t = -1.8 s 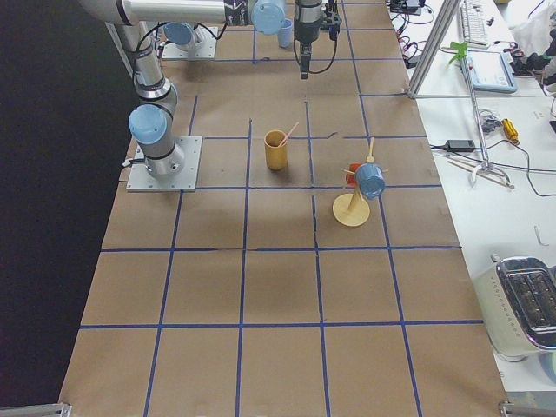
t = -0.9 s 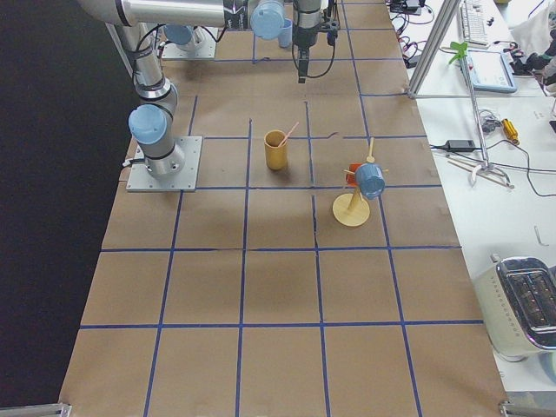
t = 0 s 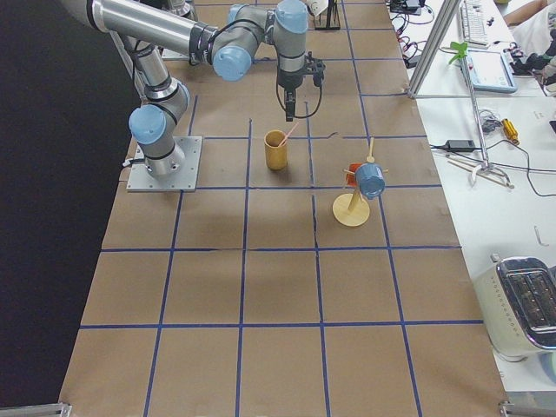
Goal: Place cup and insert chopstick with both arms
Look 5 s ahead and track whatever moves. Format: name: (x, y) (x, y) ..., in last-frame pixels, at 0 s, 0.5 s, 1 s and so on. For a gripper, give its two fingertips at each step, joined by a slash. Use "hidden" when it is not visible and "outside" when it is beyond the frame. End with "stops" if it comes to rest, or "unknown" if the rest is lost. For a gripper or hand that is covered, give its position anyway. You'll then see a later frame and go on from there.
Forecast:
pink chopstick: (283, 142) (283, 142) (283, 142) (284, 141) (287, 139) (290, 127) (293, 101) (294, 85) (294, 75) stops
light blue cup: hidden (284, 32) (284, 32) (284, 32) (284, 32) (284, 32) (283, 33) (287, 38) (293, 45) (303, 68) (305, 78)
left gripper: outside outside outside outside outside (281, 32)/(281, 25) (281, 34)/(281, 28) (286, 38)/(286, 32) (294, 43)/(294, 37) (304, 66)/(304, 59) (306, 67)/(306, 60)
right gripper: (289, 121)/(289, 115) (291, 134)/(290, 128) (292, 139)/(291, 134) (292, 138)/(291, 134) (296, 132)/(295, 128) (301, 118)/(300, 115) (307, 92)/(307, 88) (311, 76)/(311, 72) (313, 66)/(313, 62) stops

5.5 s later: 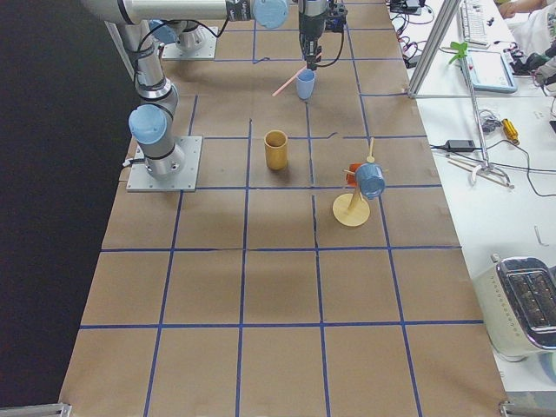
pink chopstick: (294, 77) (301, 68) (311, 58) (314, 61) (316, 64) (316, 69) (314, 75) stops
right gripper: (311, 69)/(311, 65) (318, 58)/(318, 55) (327, 47)/(327, 43) (329, 50)/(329, 47) (331, 54)/(331, 50) (332, 58)/(332, 54) (331, 62)/(331, 57) (323, 68)/(323, 62) (314, 73)/(314, 68) (309, 76)/(309, 71) (308, 76)/(308, 71)

